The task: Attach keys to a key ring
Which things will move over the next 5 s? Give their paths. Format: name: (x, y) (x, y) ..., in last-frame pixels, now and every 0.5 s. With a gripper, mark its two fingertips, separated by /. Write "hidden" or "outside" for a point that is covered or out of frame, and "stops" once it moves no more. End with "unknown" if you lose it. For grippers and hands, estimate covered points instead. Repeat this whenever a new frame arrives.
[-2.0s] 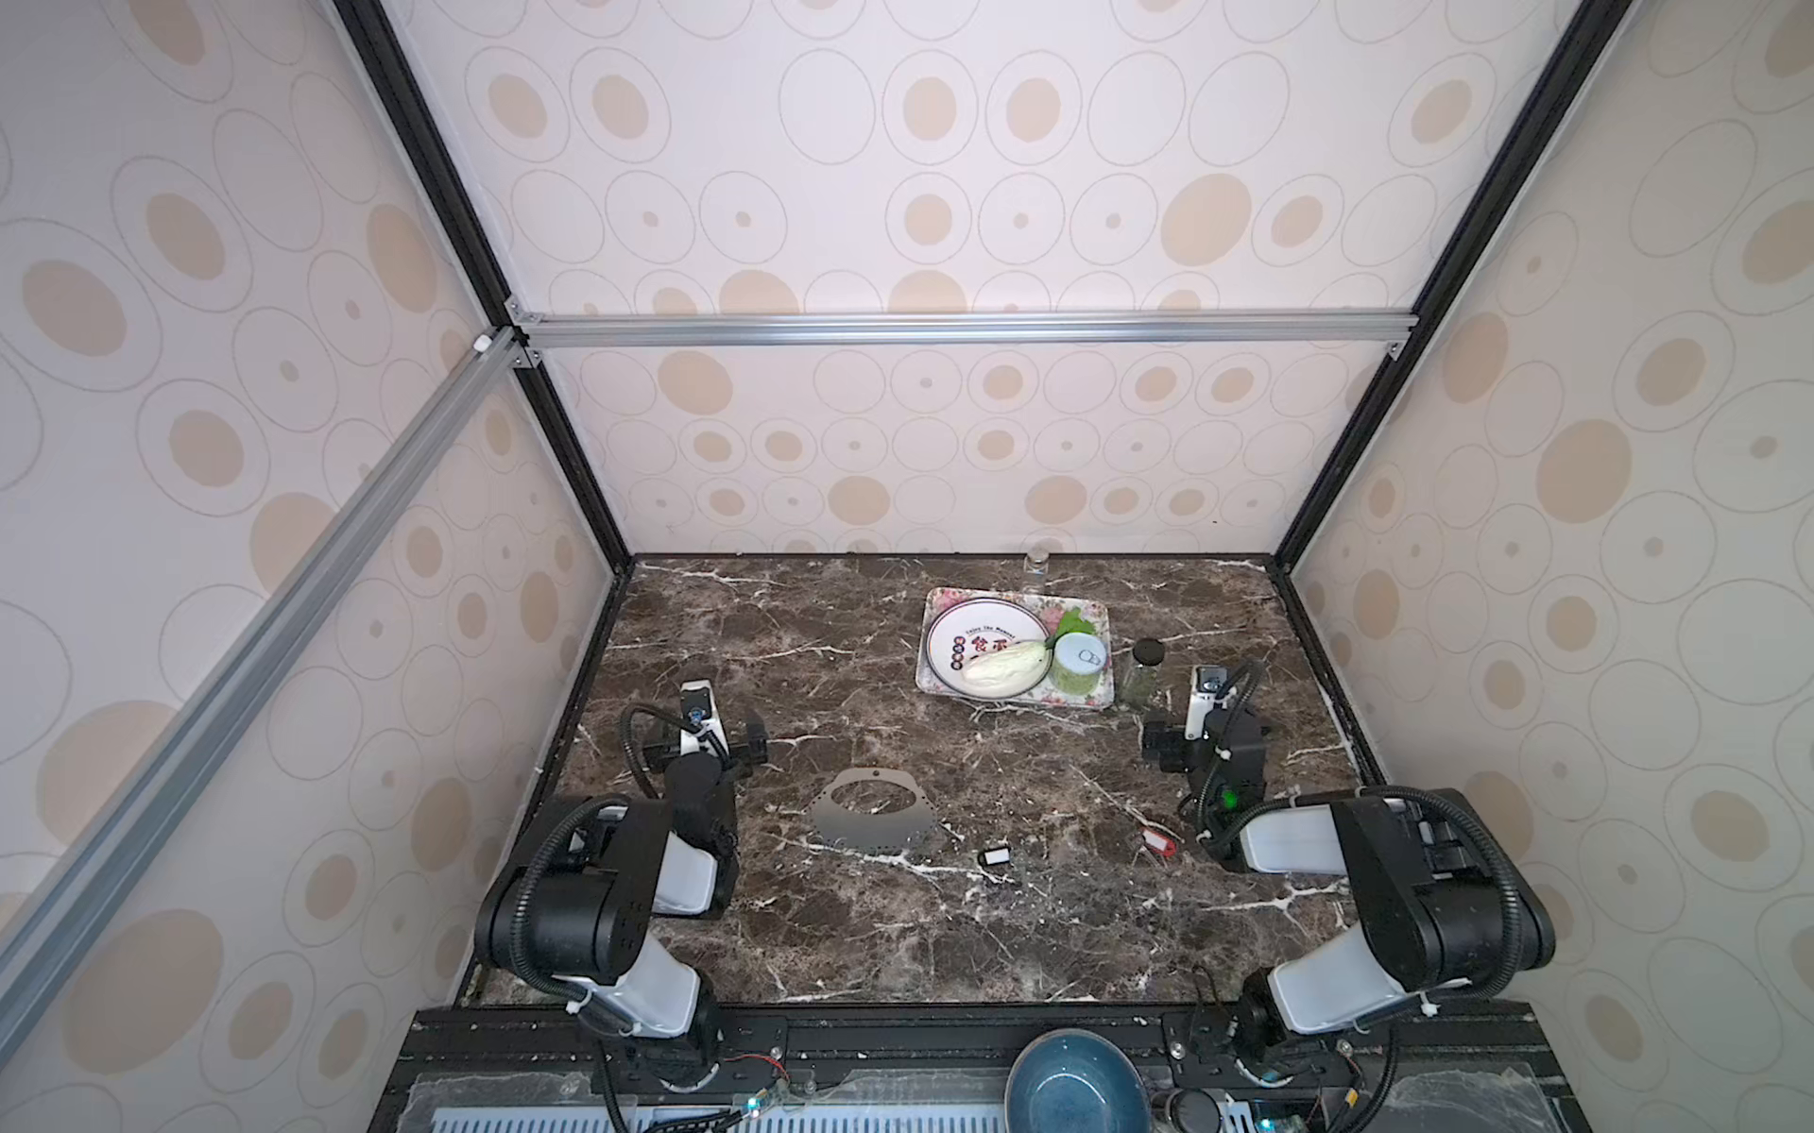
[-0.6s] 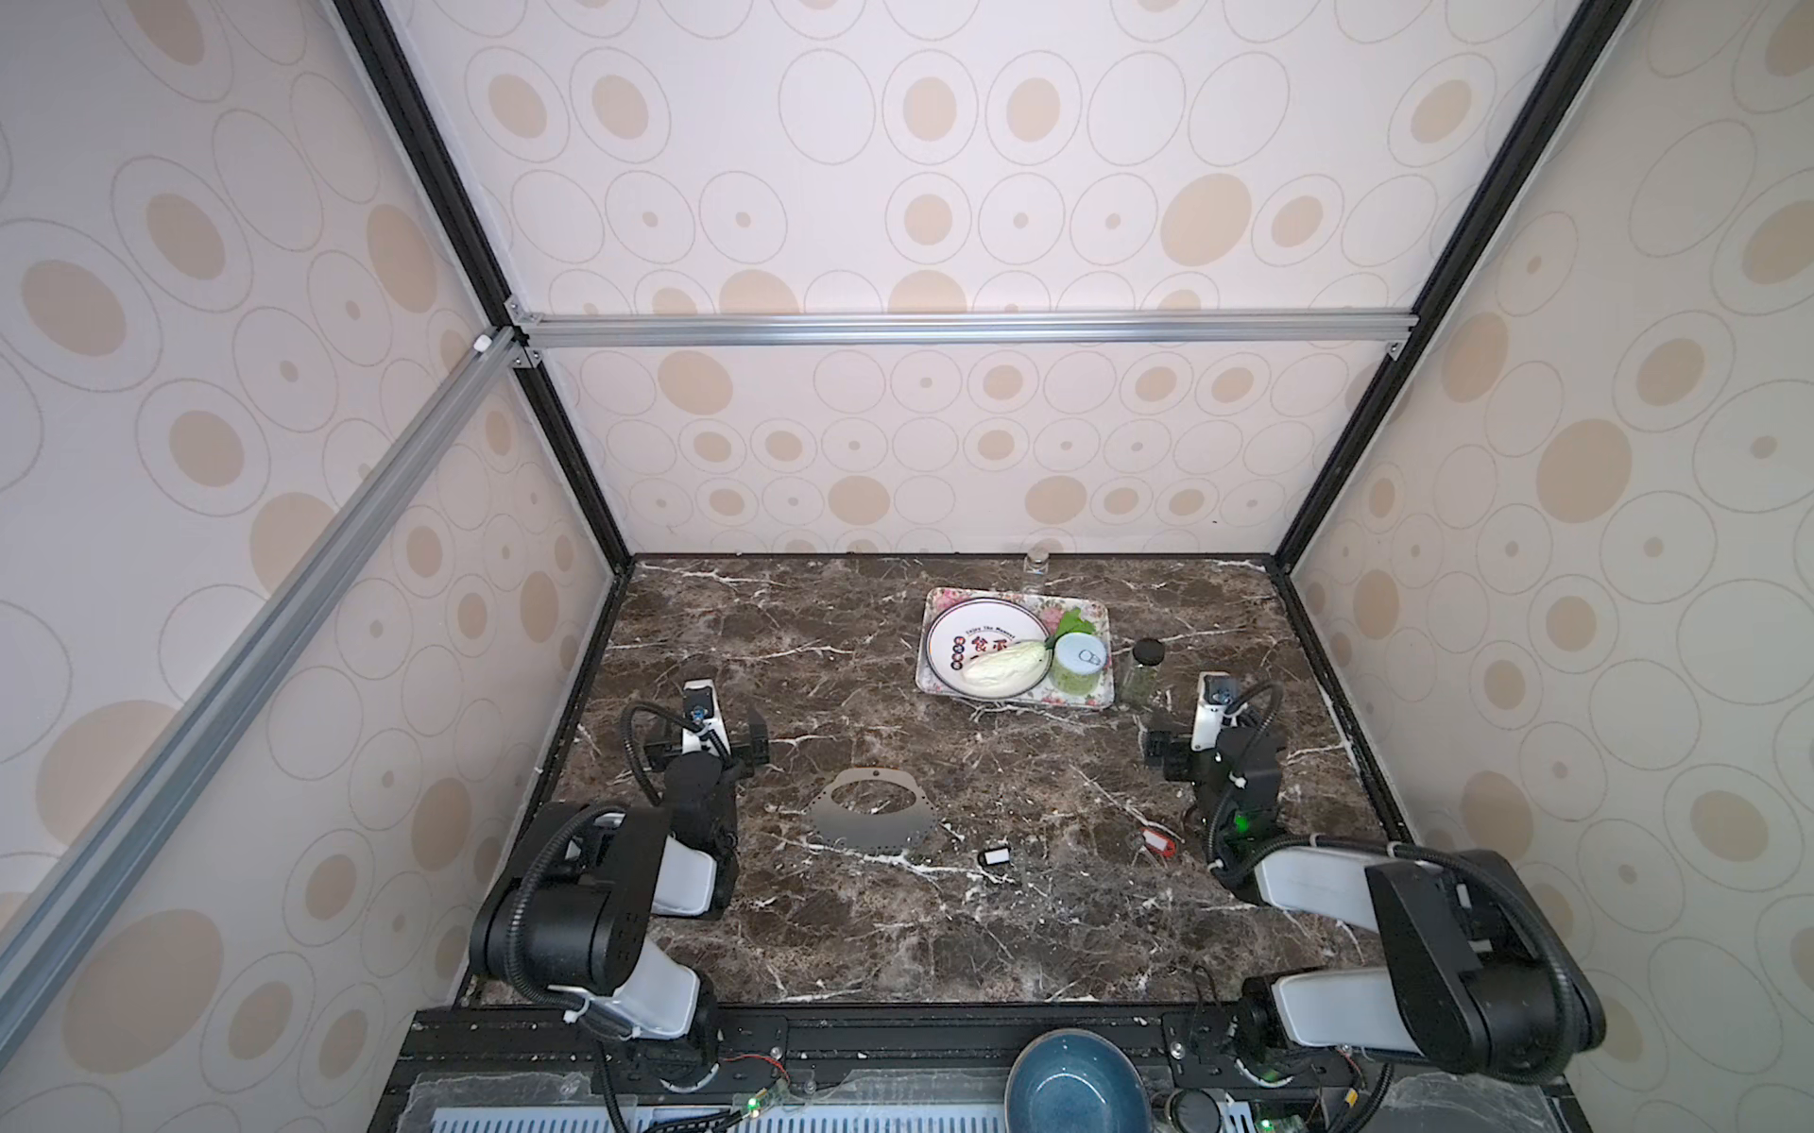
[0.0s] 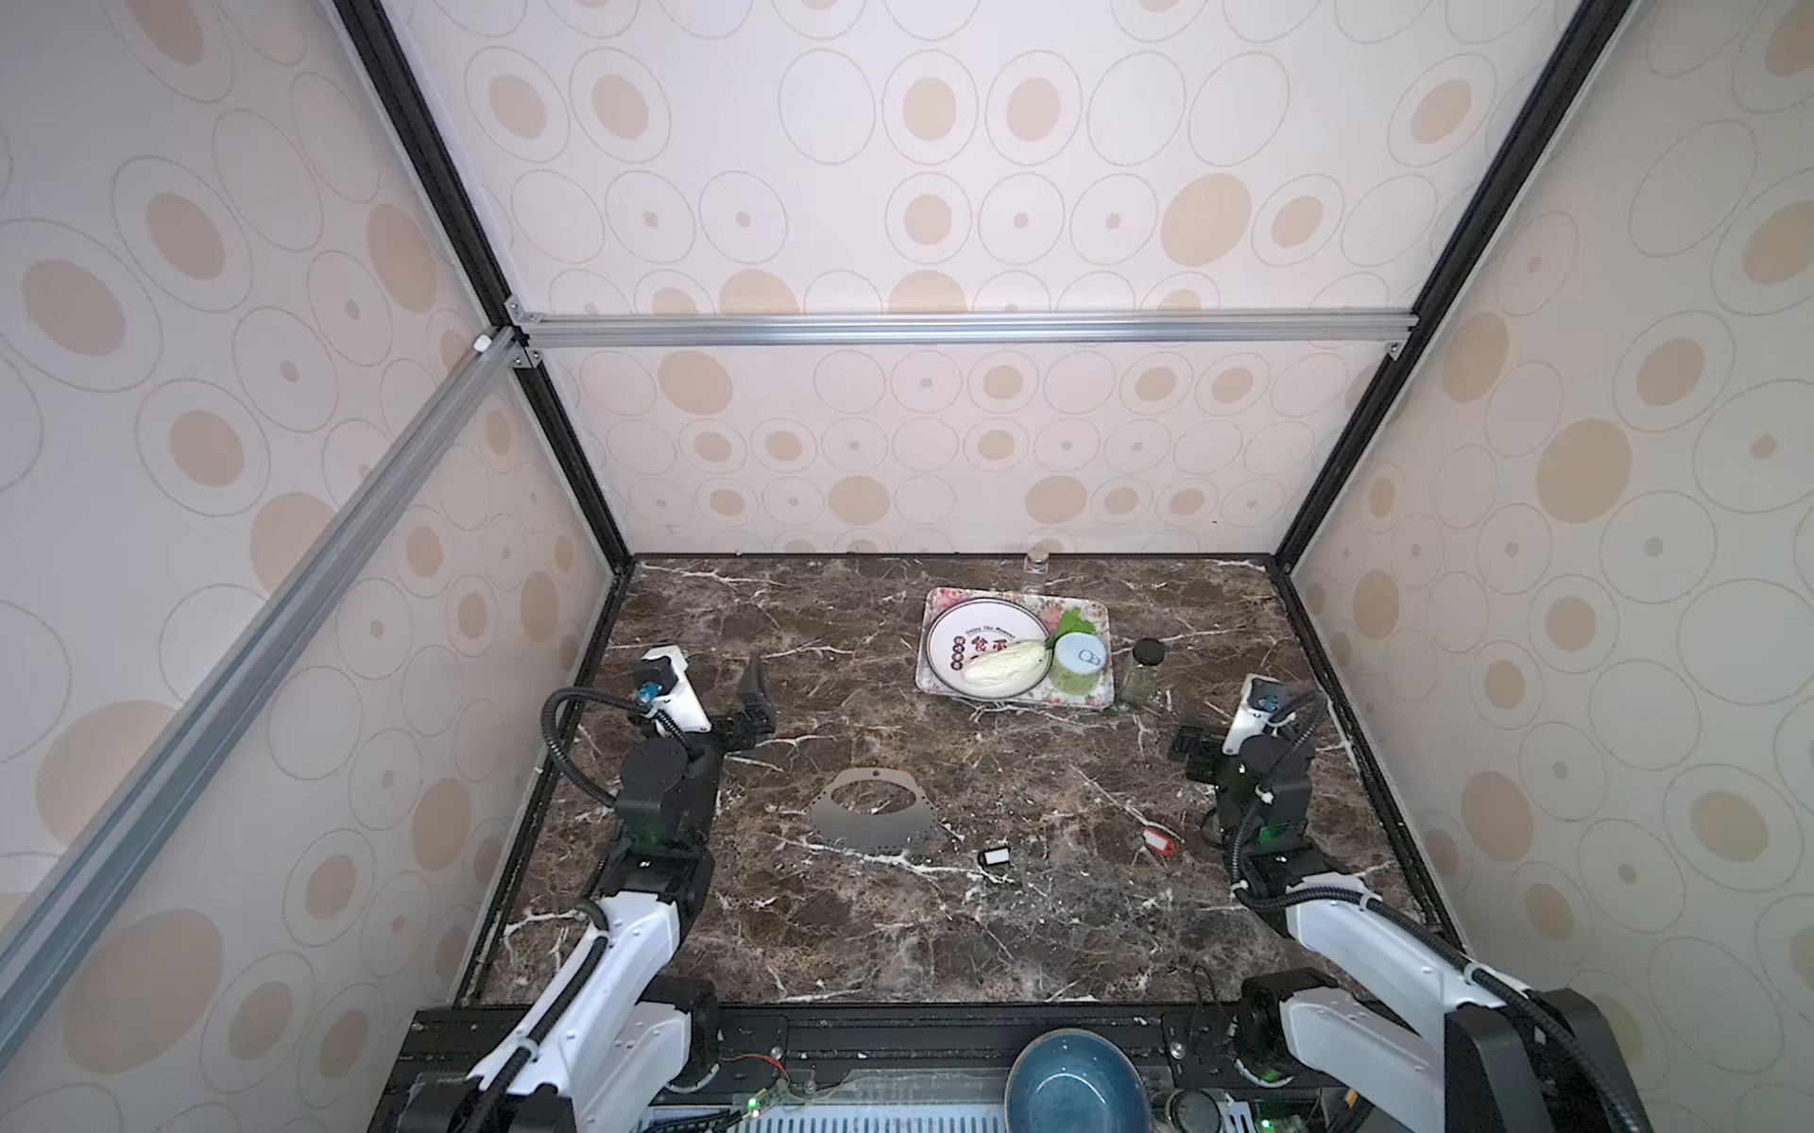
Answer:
robot's left gripper: (684, 668)/(756, 656) (704, 725)/(764, 704) (715, 730)/(776, 711) (725, 718)/(786, 701) (715, 730)/(778, 709) (720, 739)/(782, 719) (717, 741)/(779, 722) (712, 741)/(775, 721) (716, 740)/(777, 721) (709, 729)/(773, 710) (711, 656)/(776, 637)
robot's right gripper: (1188, 704)/(1263, 718) (1224, 724)/(1290, 759) (1210, 751)/(1268, 790) (1048, 778)/(1094, 779) (986, 809)/(1023, 788) (989, 792)/(1030, 763) (985, 783)/(1022, 727) (991, 806)/(990, 766) (967, 803)/(960, 776) (971, 806)/(966, 789) (953, 804)/(947, 789)

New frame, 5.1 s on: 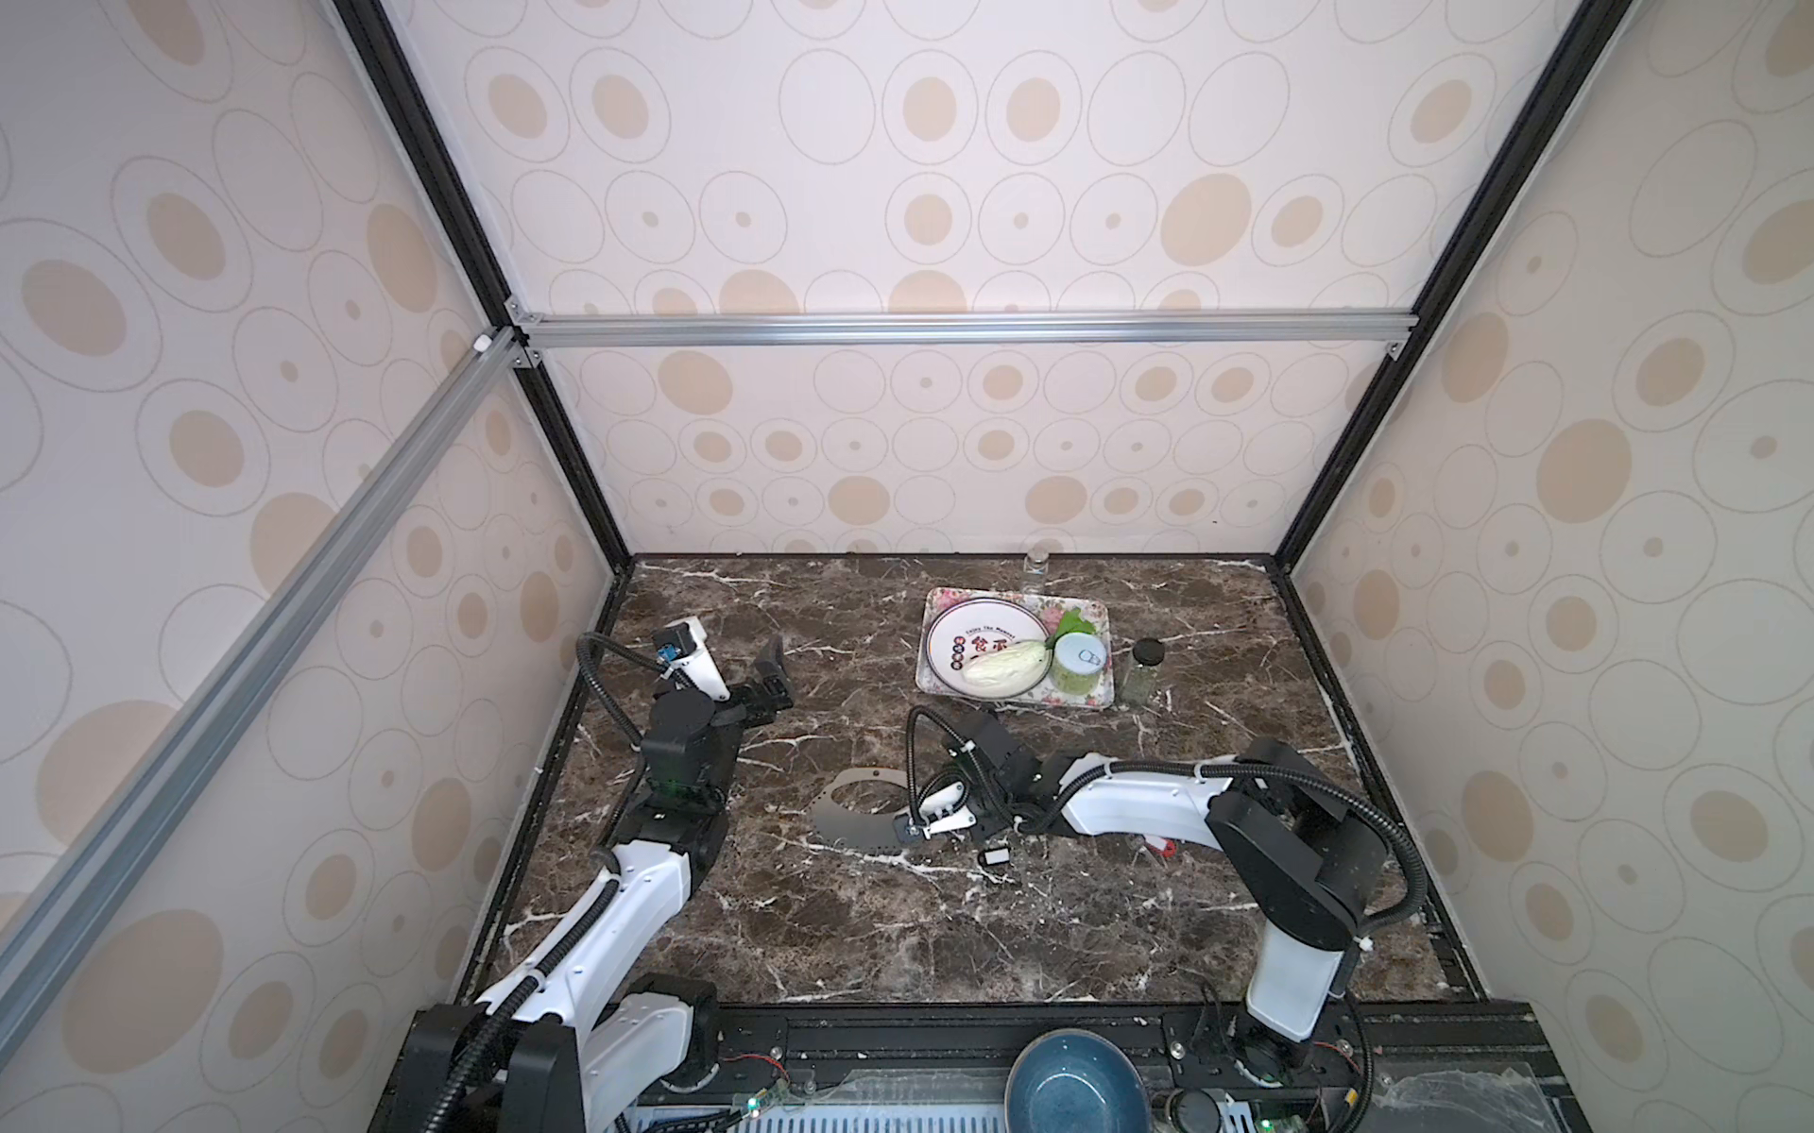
gray metal plate with key rings: (873, 813) (873, 813) (873, 813) (873, 813) (873, 813) (868, 810) (901, 811) (969, 813) (1009, 780) (1021, 779) (1029, 796)
robot's left gripper: (710, 657)/(776, 638) (700, 647)/(768, 630) (697, 649)/(765, 632) (696, 649)/(765, 632) (696, 649)/(764, 632) (696, 649)/(764, 633) (698, 650)/(767, 634) (720, 647)/(784, 639) (803, 638)/(859, 661) (836, 658)/(887, 706) (899, 693)/(929, 743)
robot's right gripper: (950, 801)/(944, 785) (949, 800)/(942, 785) (962, 814)/(954, 797) (952, 820)/(945, 804) (942, 817)/(936, 807) (940, 816)/(940, 816) (925, 810)/(925, 810) (945, 778)/(945, 778) (977, 769)/(977, 769) (1051, 719)/(1051, 719) (1038, 778)/(1038, 778)

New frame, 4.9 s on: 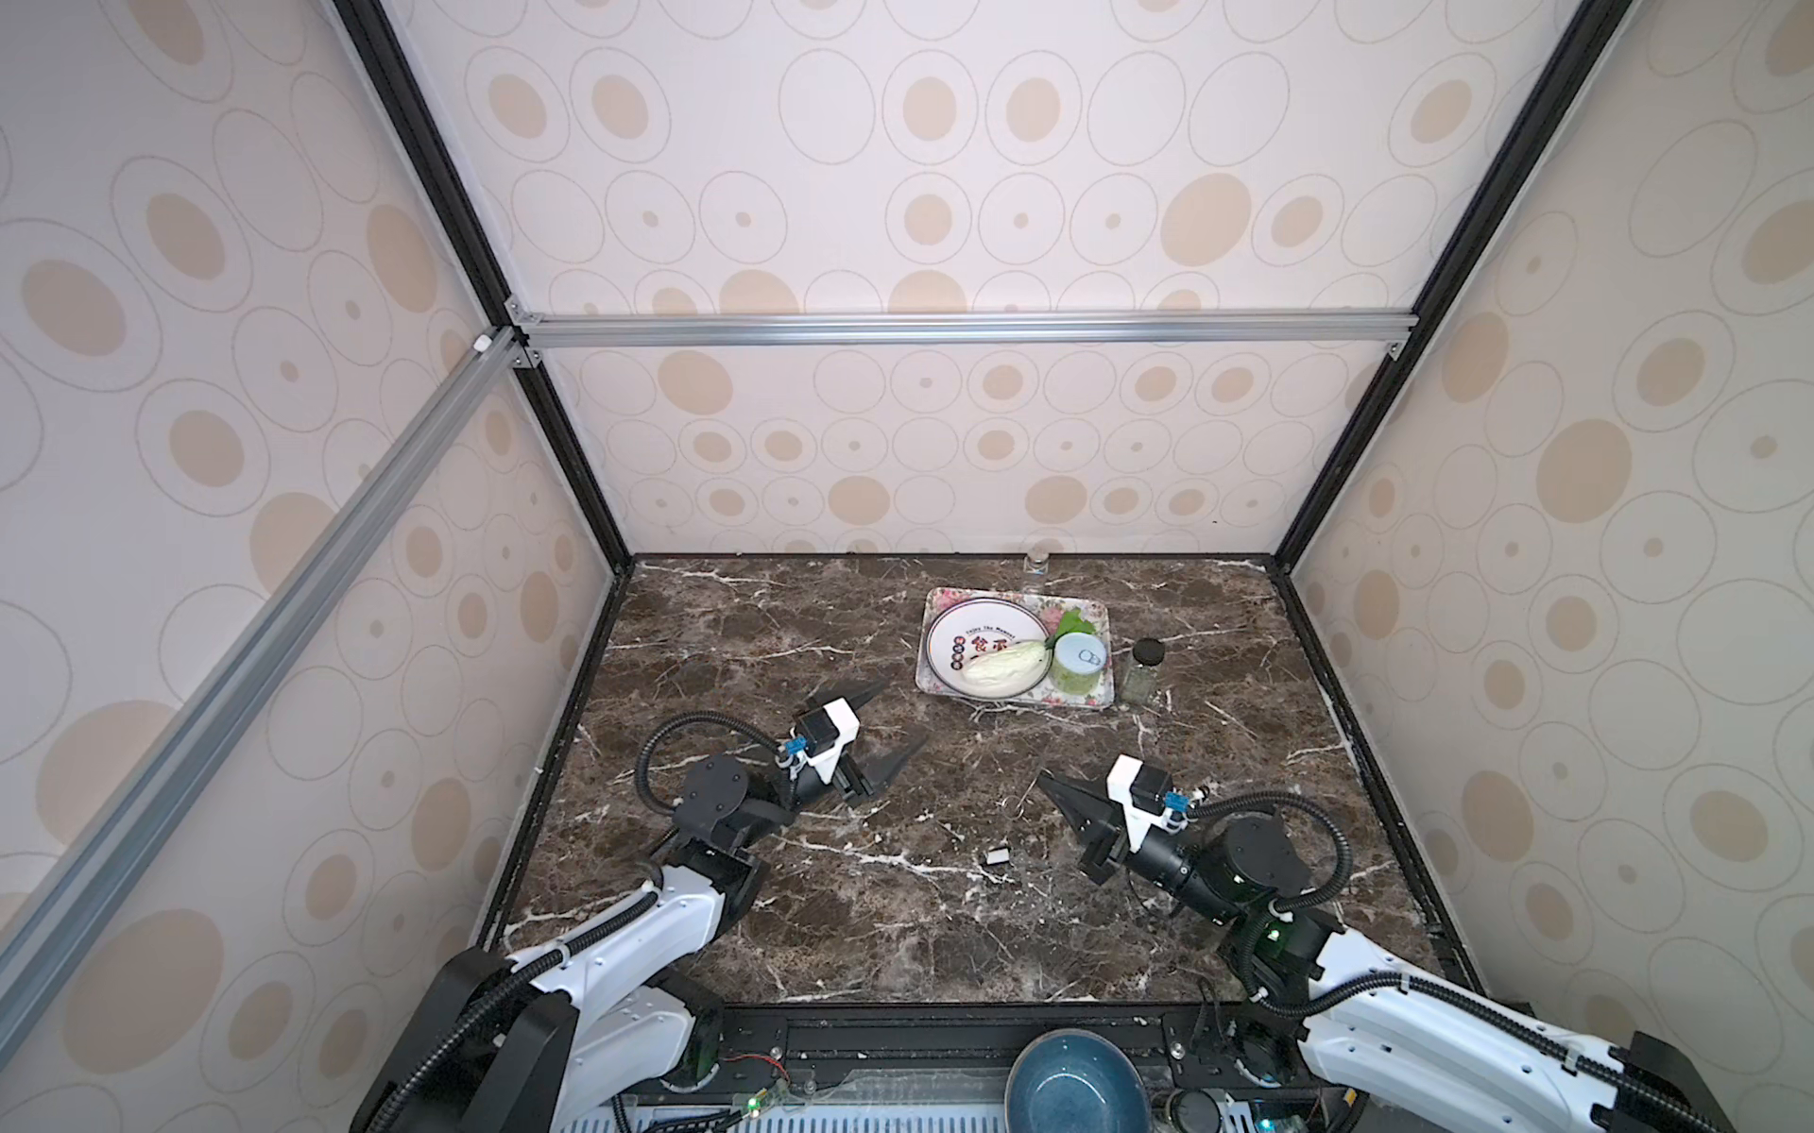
gray metal plate with key rings: (1029, 796) (1026, 799) (1032, 793) (1022, 808) (1011, 819) stops
robot's left gripper: (892, 687)/(924, 736) (965, 724)/(981, 779) (977, 743)/(989, 796) (981, 755)/(989, 801) (990, 778)/(993, 823) (999, 786)/(1000, 811) (1007, 798)/(1007, 820) (1013, 811)/(1013, 812) (1012, 798)/(1012, 798) stops
robot's right gripper: (1040, 777)/(1040, 777) (1038, 778)/(1038, 778) (1044, 771)/(1044, 771) (1028, 789)/(1028, 789) (1021, 803)/(1021, 803) (1013, 813)/(1013, 813) (1009, 818)/(1009, 818) (1009, 816)/(1009, 816) (1008, 818)/(1017, 793) (1013, 802)/(1018, 790) (1010, 801)/(1010, 801)

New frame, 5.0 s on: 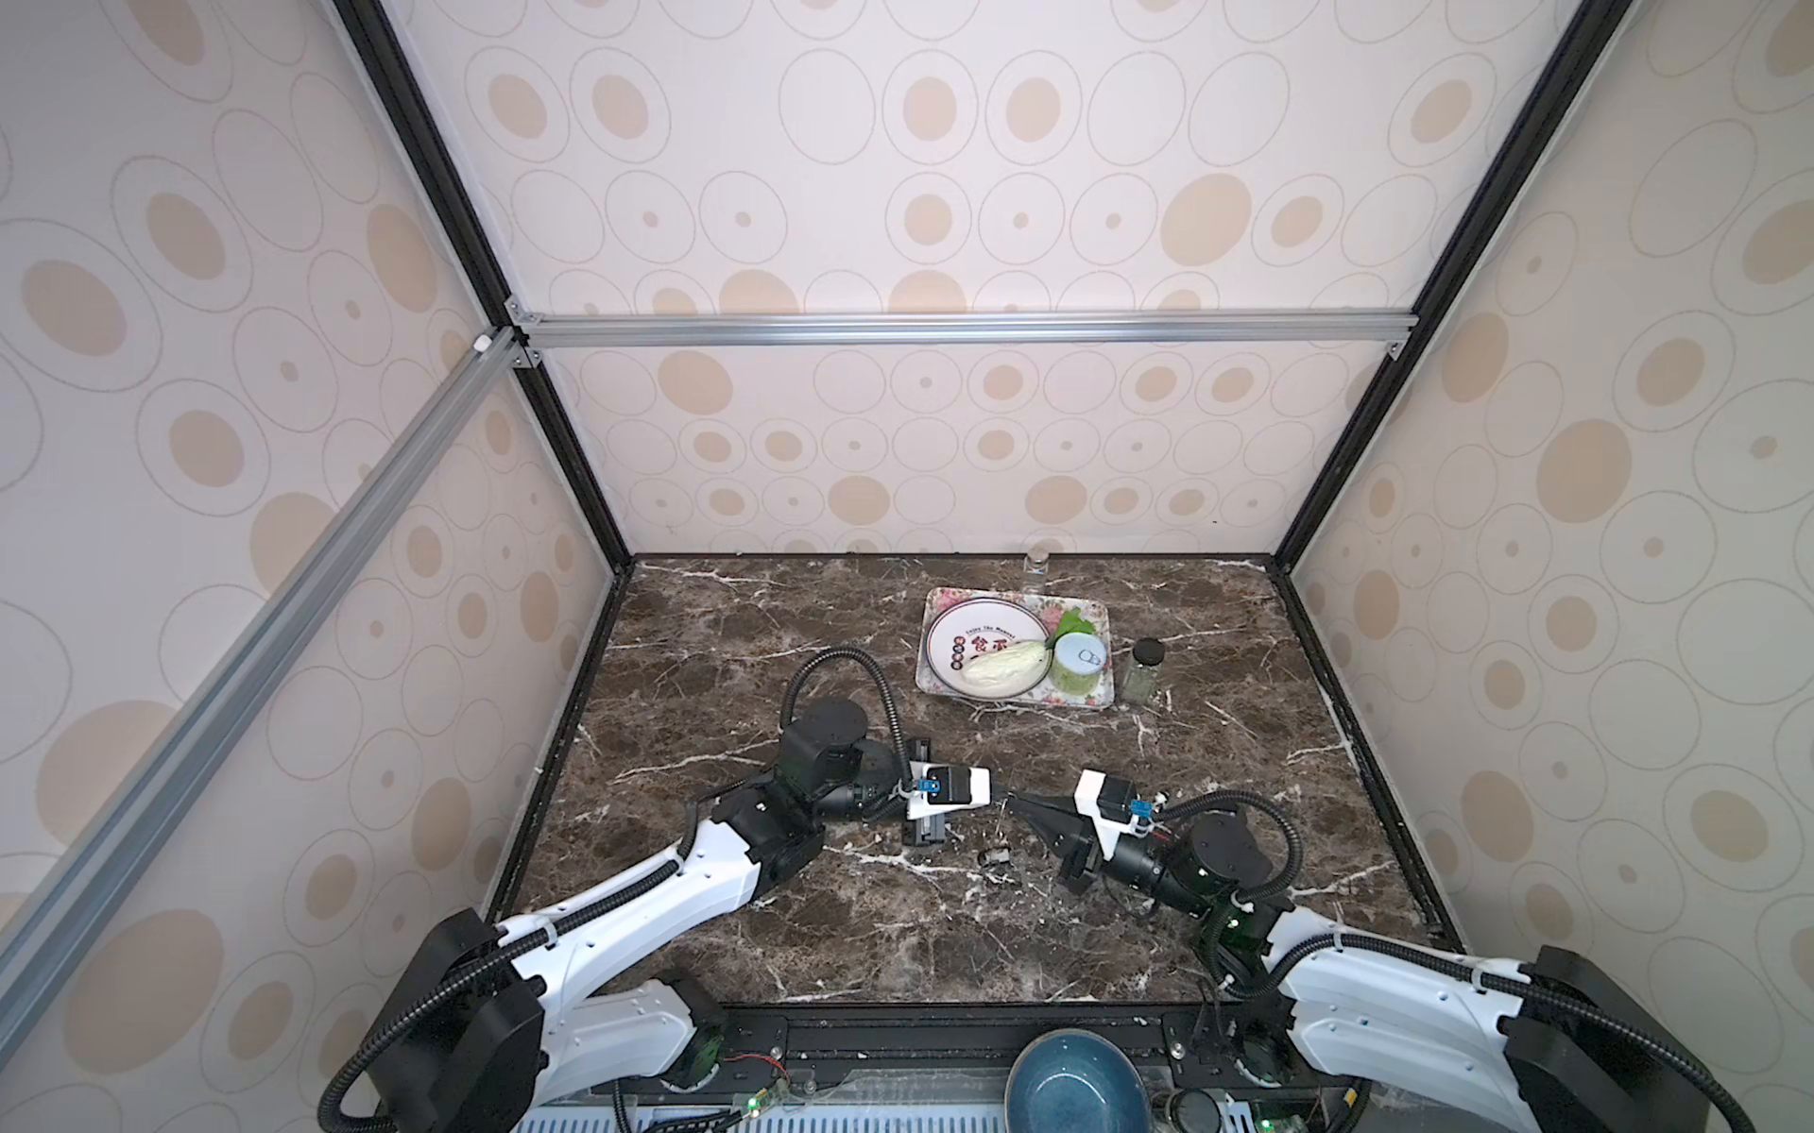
gray metal plate with key rings: (998, 821) (1001, 821) (1001, 821) (1003, 821) (1003, 822) (1001, 824) (988, 805) (956, 756) (934, 725) stops
robot's left gripper: (1008, 796)/(1008, 796) (1009, 783)/(1009, 810) (1009, 786)/(1009, 805) (1009, 791)/(1009, 803) (1010, 798)/(1010, 807) (1009, 796)/(1009, 807) (1008, 800)/(1008, 800) (976, 732)/(976, 732) (942, 683)/(942, 684) stops
robot's right gripper: (1010, 801)/(1010, 800) (1012, 799)/(1012, 799) (1014, 802)/(1014, 802) (1015, 807)/(1015, 807) (1015, 808)/(1015, 808) (1013, 809)/(1013, 809) (1008, 820)/(1019, 789) (1060, 735)/(1112, 706) (1113, 775)/(1181, 759) (1081, 817)/(1149, 801) (1095, 827)/(1164, 815)

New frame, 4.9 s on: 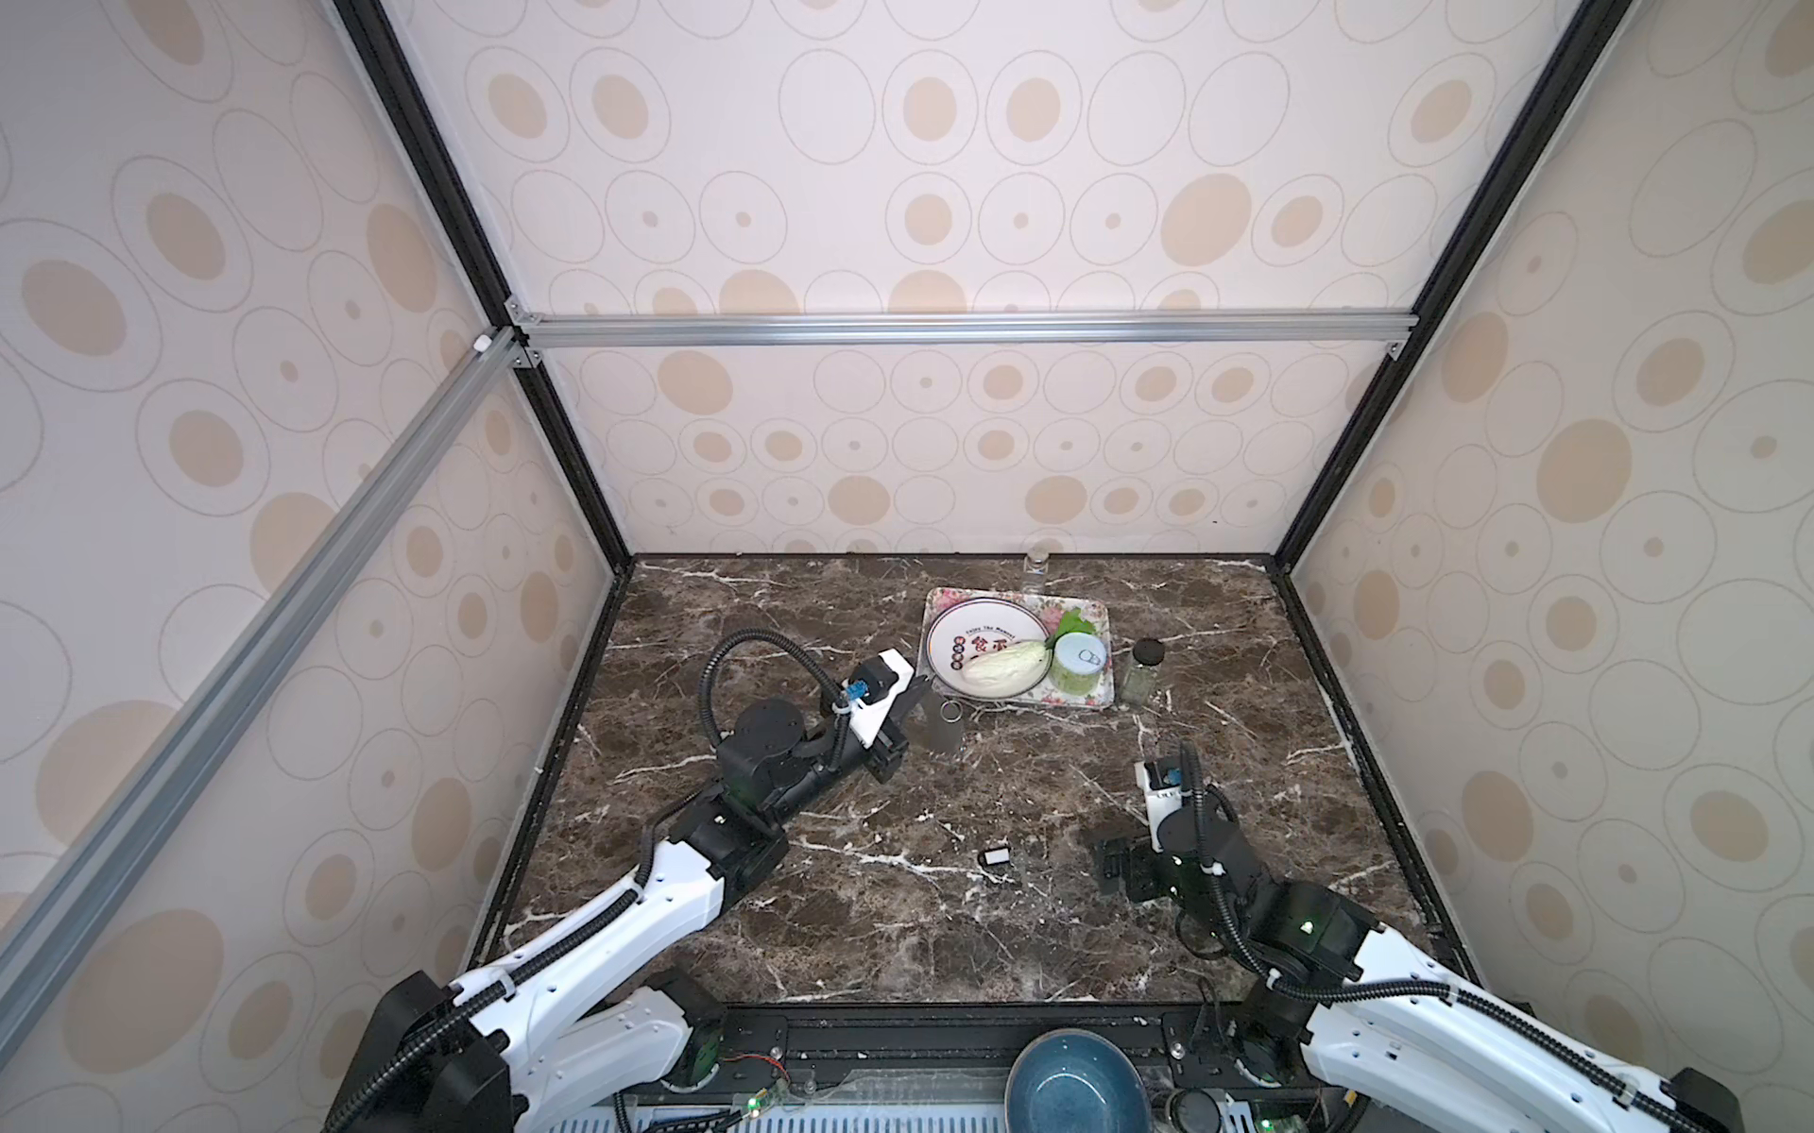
gray metal plate with key rings: (921, 728) (921, 728) (921, 728) (921, 728) (920, 729) (918, 731) (918, 733) (916, 736) (900, 733) (886, 728) (882, 728)
robot's left gripper: (930, 682)/(931, 683) (930, 682)/(931, 683) (929, 681)/(929, 682) (928, 681)/(929, 682) (928, 681)/(928, 681) (923, 680)/(923, 680) (922, 680)/(922, 680) (920, 681)/(920, 681) (907, 677)/(907, 677) (887, 671)/(887, 671) (884, 670)/(884, 670)
robot's right gripper: (1089, 831)/(1157, 816) (1098, 832)/(1167, 822) (1081, 868)/(1139, 859) (1053, 846)/(1074, 839) (1030, 836)/(1046, 829) (1060, 839)/(1060, 839) (1044, 867)/(1045, 867) (995, 863)/(997, 862) (937, 837)/(941, 836) (929, 819)/(939, 815) (1018, 789)/(1039, 781)

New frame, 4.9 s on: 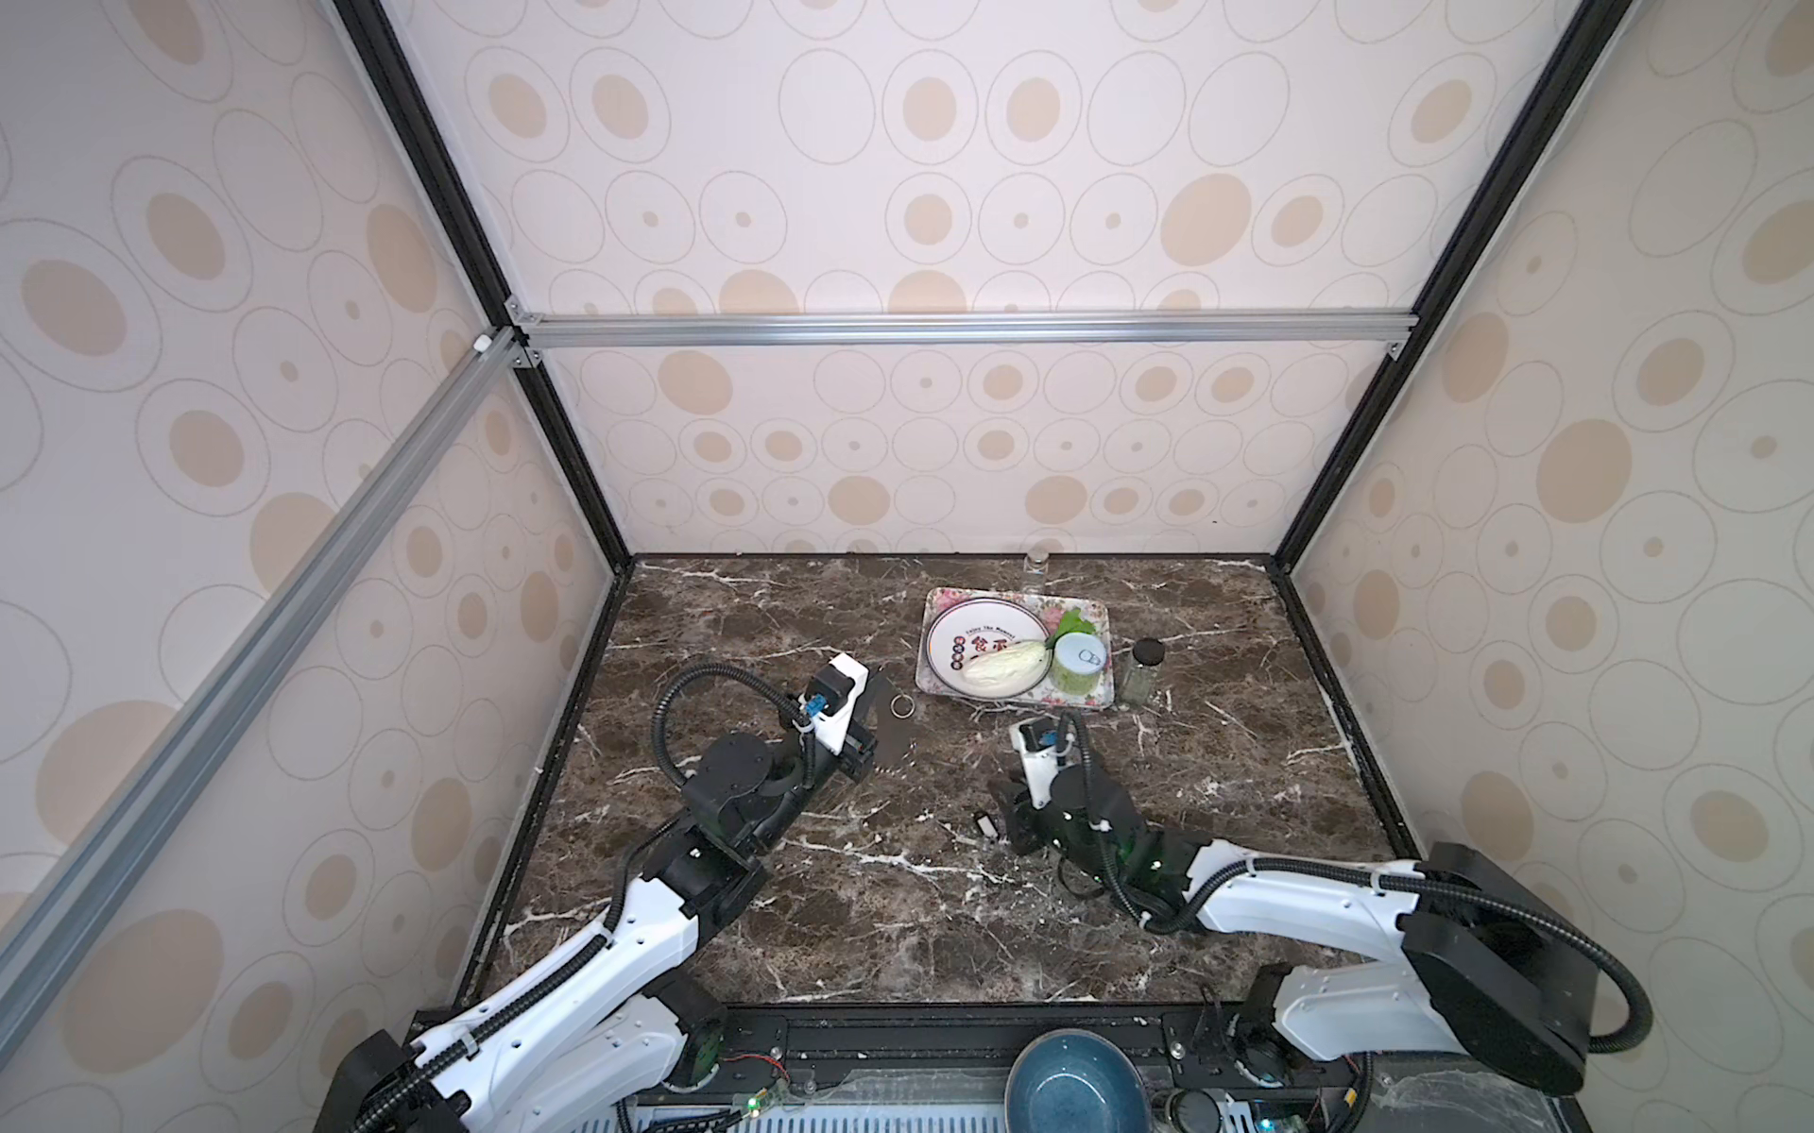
key with black tag: (989, 833) (989, 833) (989, 833) (989, 833) (989, 833) (989, 833) (989, 834) (989, 836) (987, 836) (990, 832) (1027, 799)
robot's right gripper: (988, 784)/(1005, 776) (1055, 815)/(1090, 802) (1045, 844)/(1074, 828) (1025, 850)/(1042, 836) (1003, 847)/(1018, 831) (997, 845)/(1007, 834) (998, 850)/(1003, 844) (998, 851)/(1002, 845) (992, 848)/(995, 844) (995, 848)/(995, 848) (1017, 805)/(1017, 805)

